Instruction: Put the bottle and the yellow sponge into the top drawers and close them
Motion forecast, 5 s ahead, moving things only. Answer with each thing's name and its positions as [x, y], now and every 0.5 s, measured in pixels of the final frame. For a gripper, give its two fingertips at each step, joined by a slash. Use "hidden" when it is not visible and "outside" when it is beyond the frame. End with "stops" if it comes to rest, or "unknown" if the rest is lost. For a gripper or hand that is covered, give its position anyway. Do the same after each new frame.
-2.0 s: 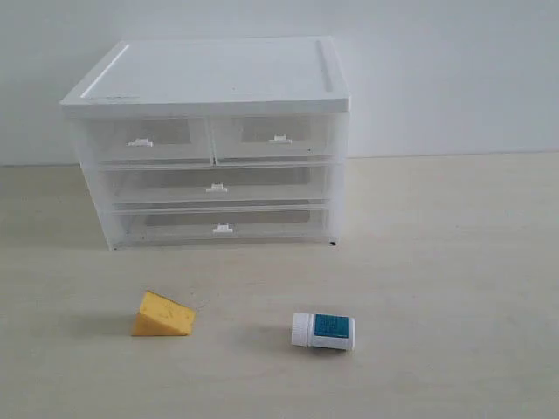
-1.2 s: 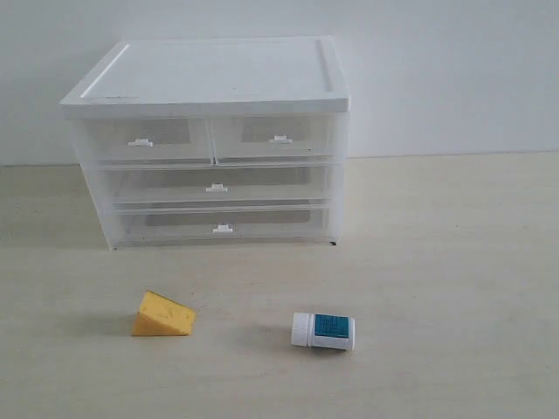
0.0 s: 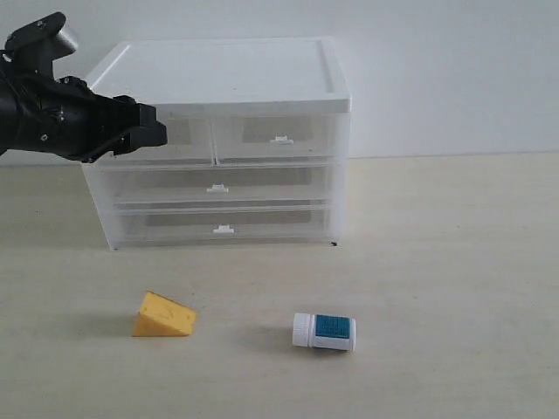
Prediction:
robot's left gripper: [132, 139]/[167, 134] [109, 134]/[154, 132] [120, 136]/[165, 133] [125, 136]/[168, 134] stops
robot's right gripper: outside outside outside outside outside outside outside [551, 160]/[551, 160] [350, 150]/[350, 150] [281, 141]/[281, 142] [283, 140]/[291, 166]

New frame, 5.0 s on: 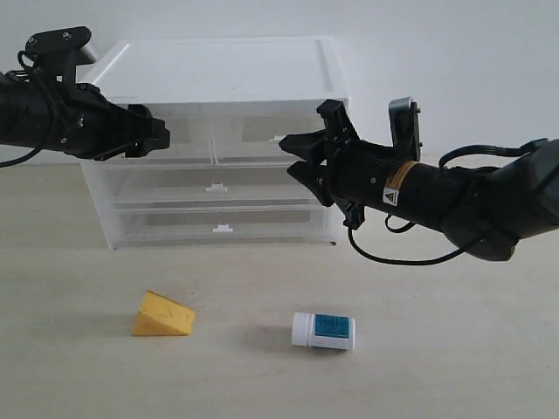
small clear plastic drawer: [273, 134] [273, 134] [273, 134] [273, 134] [273, 135] [276, 140] [278, 145] [280, 154] [273, 162] [268, 165] [268, 166]
robot's right gripper: [283, 140]/[291, 166] [289, 120]/[298, 151] [277, 114]/[288, 145] [264, 124]/[273, 153] [268, 142]/[272, 151] [265, 145]/[266, 147] [267, 158]/[268, 159] [272, 175]/[273, 176] [242, 197]/[242, 197] [248, 225]/[248, 226] [320, 296]/[321, 296]

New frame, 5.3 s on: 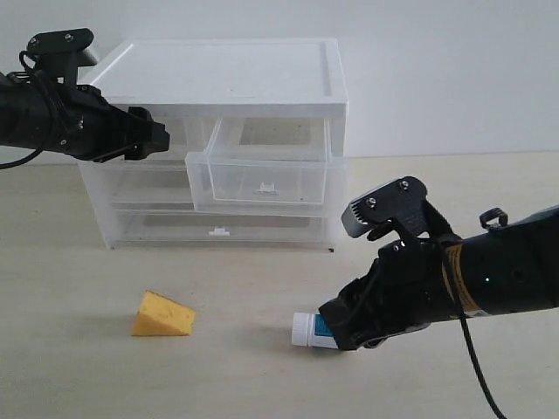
white bottle with teal label: [323, 332] [323, 332] [323, 332] [322, 330] [318, 327] [305, 316] [263, 237] [211, 119] [239, 86] [270, 101] [270, 130]
robot's right gripper: [321, 315]/[354, 291] [314, 315]/[347, 279] [308, 339]/[336, 300] [311, 352]/[337, 313] [323, 348]/[339, 324] [305, 338]/[321, 313] [253, 279]/[274, 253] [210, 141]/[239, 121] [242, 130]/[269, 114] [267, 132]/[293, 116] [260, 145]/[288, 128]

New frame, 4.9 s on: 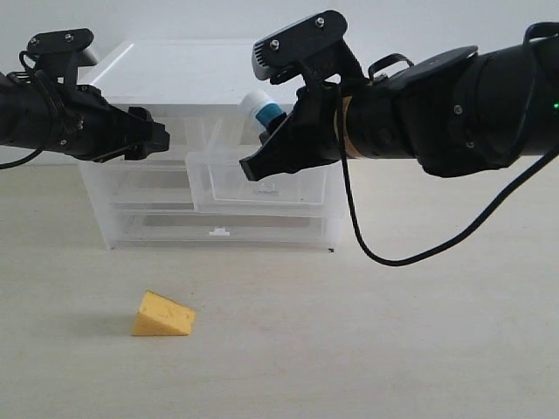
white bottle with teal label: [268, 116] [275, 171] [273, 170] [273, 170] [273, 167] [275, 155] hidden hidden hidden hidden hidden
small clear plastic drawer: [268, 166] [268, 166] [268, 166] [268, 166] [269, 164] [274, 156] [274, 153] [274, 148] [273, 143] [273, 140] [273, 136]
robot's right gripper: [264, 142]/[291, 126] [248, 117]/[293, 97] [266, 179]/[314, 172] [259, 249]/[302, 245] [284, 210]/[285, 210] [288, 152]/[289, 152] [252, 137]/[253, 137] [296, 190]/[297, 190] [280, 145]/[281, 145] [276, 136]/[276, 136] [259, 140]/[260, 140]

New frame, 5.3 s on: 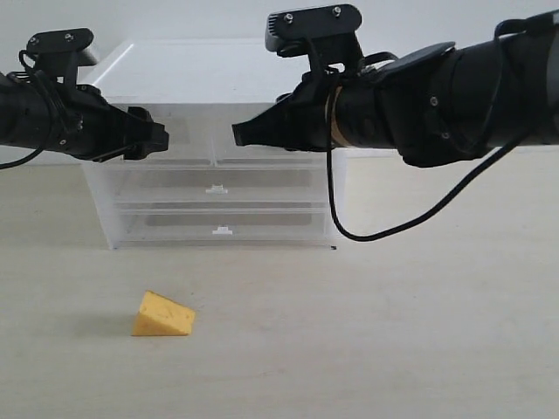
robot's left gripper: [124, 136]/[168, 139] [134, 142]/[175, 144] [136, 142]/[177, 146] [138, 159]/[160, 164] [112, 183]/[123, 190] [135, 167]/[147, 154] [124, 184]/[129, 163] [120, 151]/[124, 129] [124, 162]/[128, 140] [150, 156]/[155, 136] [151, 156]/[157, 138]
robot's right gripper: [271, 125]/[286, 121] [260, 141]/[300, 135] [253, 138]/[292, 133] stops

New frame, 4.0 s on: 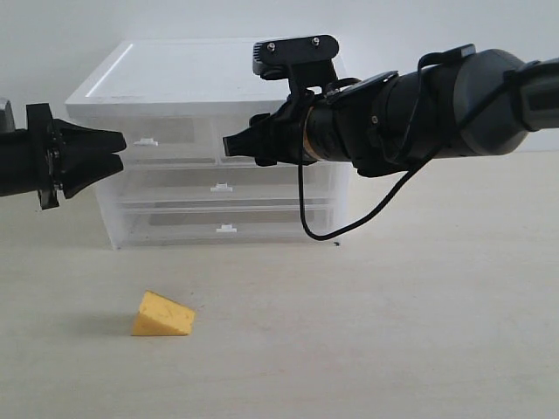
small clear plastic drawer: [153, 136] [153, 136] [153, 136] [150, 141] [147, 146] [142, 154] [139, 163] [138, 168] [138, 172] [131, 172] [130, 172]
robot's left gripper: [124, 162]/[128, 140] [150, 156]/[155, 136] [151, 156]/[157, 138] [153, 149]/[155, 144] [153, 161]/[154, 157] [141, 179]/[143, 176] [141, 198]/[143, 194] [141, 207]/[143, 204] [145, 211]/[146, 209] [128, 206]/[129, 203] [120, 206]/[129, 190]
robot's right gripper: [252, 140]/[291, 133] [252, 140]/[290, 133] [252, 141]/[290, 133] [252, 141]/[290, 133] [253, 140]/[291, 132] [252, 140]/[290, 131] [251, 141]/[289, 133] [249, 142]/[288, 134] [241, 149]/[281, 138] [225, 235]/[262, 220] [202, 302]/[234, 278]

